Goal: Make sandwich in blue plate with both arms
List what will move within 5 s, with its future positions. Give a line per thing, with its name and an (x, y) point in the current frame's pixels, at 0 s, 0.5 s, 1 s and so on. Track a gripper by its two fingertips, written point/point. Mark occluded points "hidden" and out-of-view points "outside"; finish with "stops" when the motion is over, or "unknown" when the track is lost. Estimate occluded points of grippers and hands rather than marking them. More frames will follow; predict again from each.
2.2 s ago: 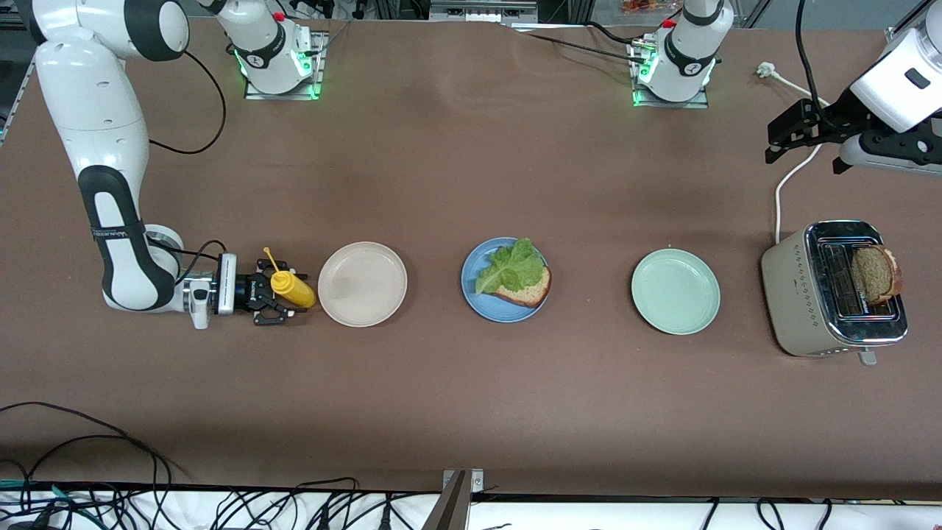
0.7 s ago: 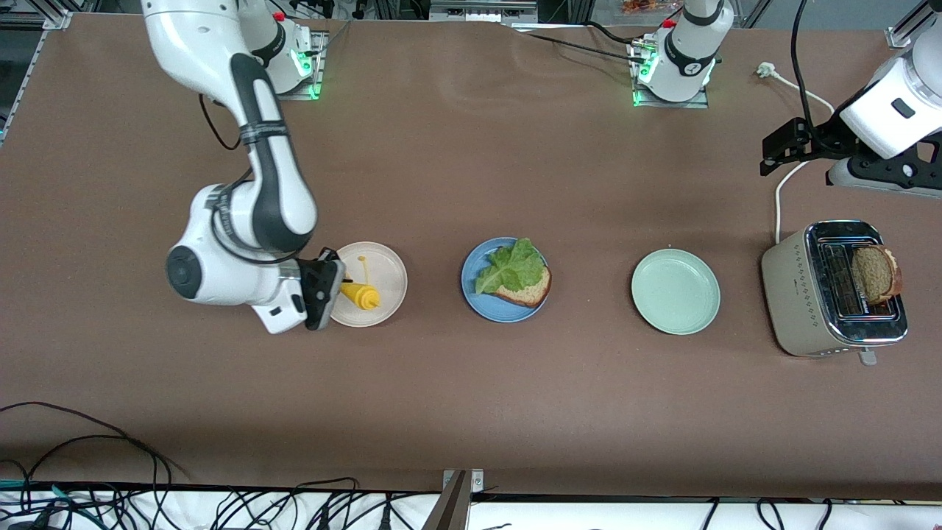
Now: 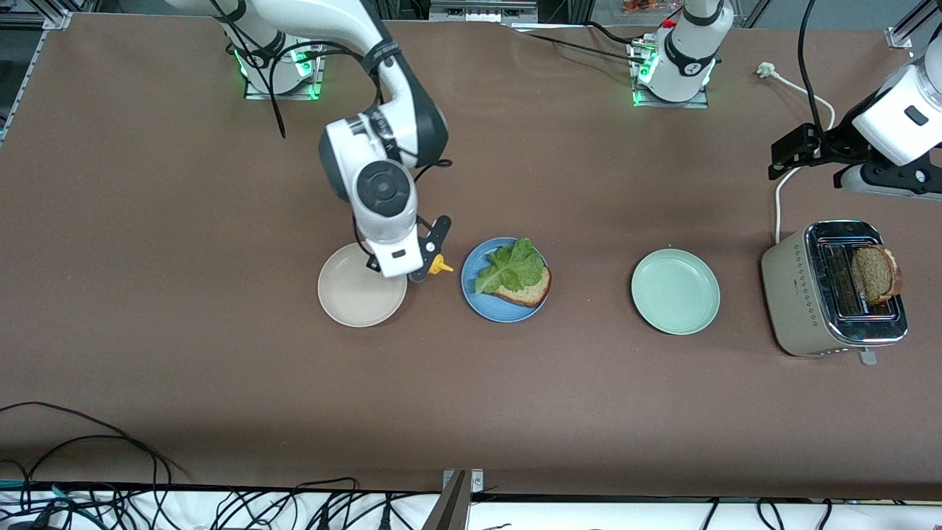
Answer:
yellow mustard bottle: (421, 262) (428, 232) (436, 225) (439, 232) (440, 238) (432, 260) (377, 275) (306, 285) (263, 292) (269, 293) (272, 292)
robot's left gripper: (772, 173)/(832, 181) (779, 173)/(839, 180) (781, 173)/(841, 181) (782, 174)/(843, 181) (797, 176)/(857, 181) stops
robot's right gripper: (387, 252)/(390, 247) (402, 226)/(404, 221) (411, 220)/(413, 216) (414, 233)/(415, 229) (417, 237)/(418, 233) (406, 253)/(409, 248) (360, 268)/(362, 263) (296, 279)/(297, 273) (271, 296)/(271, 290) (284, 301)/(284, 296) (289, 302)/(288, 297)

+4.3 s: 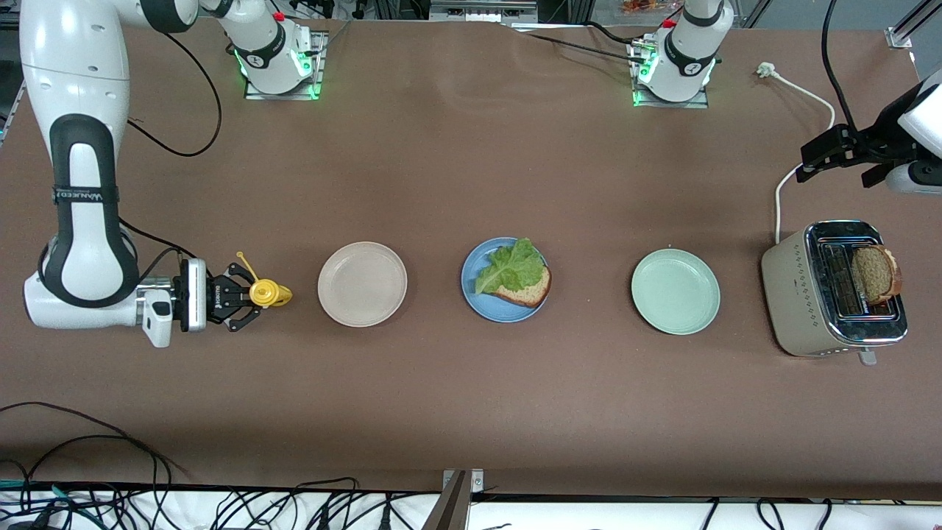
robot's right gripper: (281, 299)/(281, 293) (289, 303)/(289, 297) (288, 301)/(287, 296) (286, 310)/(285, 287) (241, 316)/(240, 278) (183, 307)/(187, 264) (146, 290)/(166, 250) (146, 269)/(182, 238) (126, 240)/(174, 221) (87, 215)/(145, 206) (75, 207)/(136, 201)

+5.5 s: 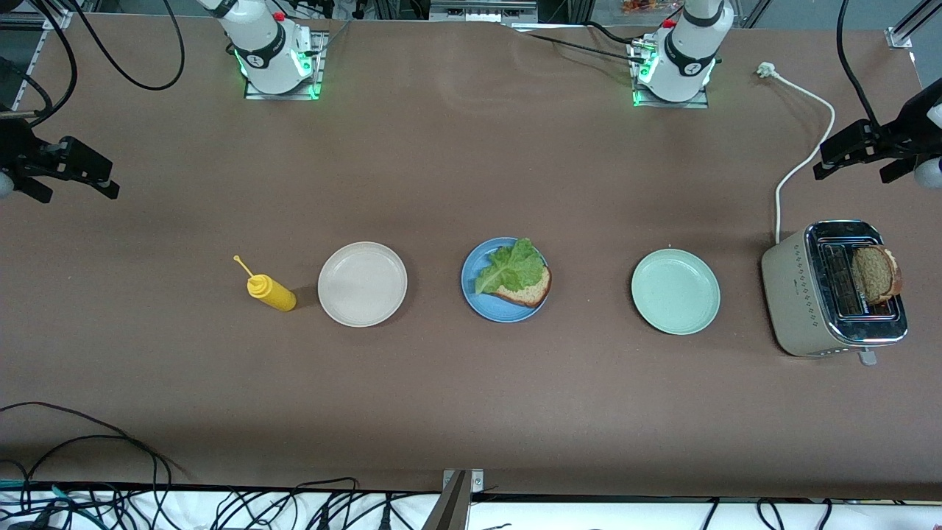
robot's left gripper: (818, 173)/(879, 176) (819, 173)/(880, 176) (819, 173)/(881, 176) (819, 173)/(881, 176) (818, 173)/(879, 176) (820, 173)/(881, 175) (822, 172)/(883, 174) (828, 174)/(889, 175) (866, 217)/(921, 217) (892, 260)/outside (915, 267)/outside

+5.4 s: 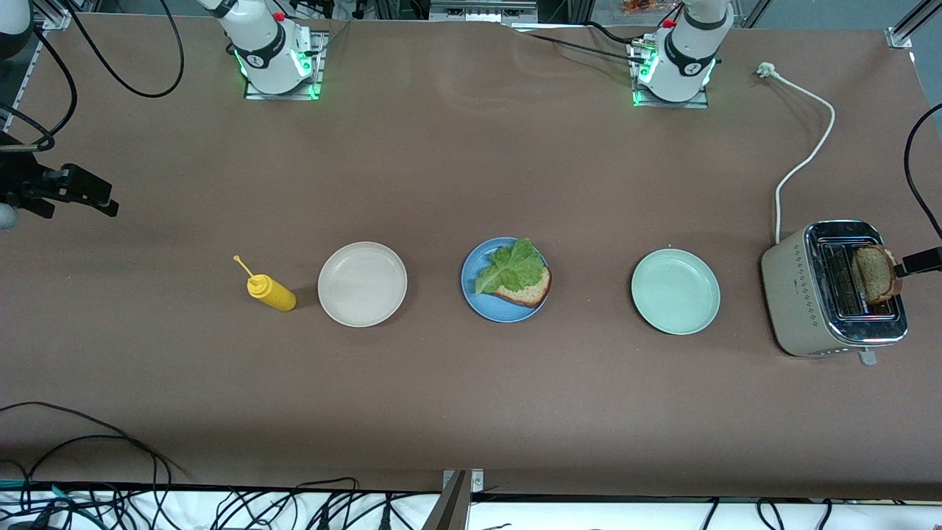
slice of brown bread: (868, 275) (870, 275) (872, 275) (881, 274) (895, 265) (868, 254) (765, 249) (647, 238) (578, 235) (530, 240) (512, 250)
robot's left gripper: (899, 271)/outside (871, 279)/(916, 275) (867, 273)/(879, 272) (885, 271)/(891, 271) (914, 253)/(920, 253) (893, 238)/(900, 239) (770, 239)/(775, 241) (650, 230)/(654, 233) (588, 225)/(590, 228) (550, 238)/(552, 240) (509, 244)/(511, 246)

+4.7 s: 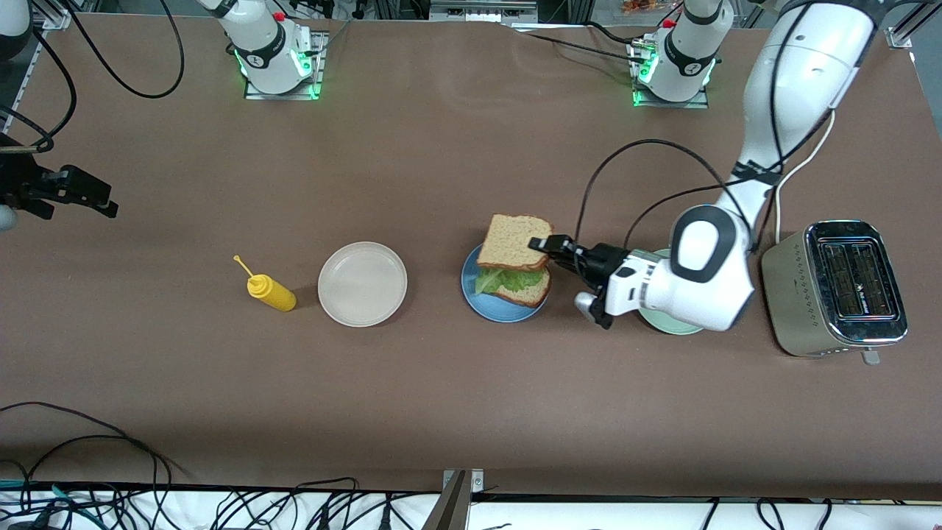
slice of brown bread: (515, 243) (511, 253) (509, 259) stops
robot's left gripper: (530, 241)/(532, 243) (512, 248)/(514, 250) (526, 259)/(530, 262) (528, 266)/(544, 283) (581, 292)/(607, 316) (639, 289)/(682, 309) (707, 243)/(764, 258) (740, 181)/(800, 192) (758, 165)/(821, 174) stops

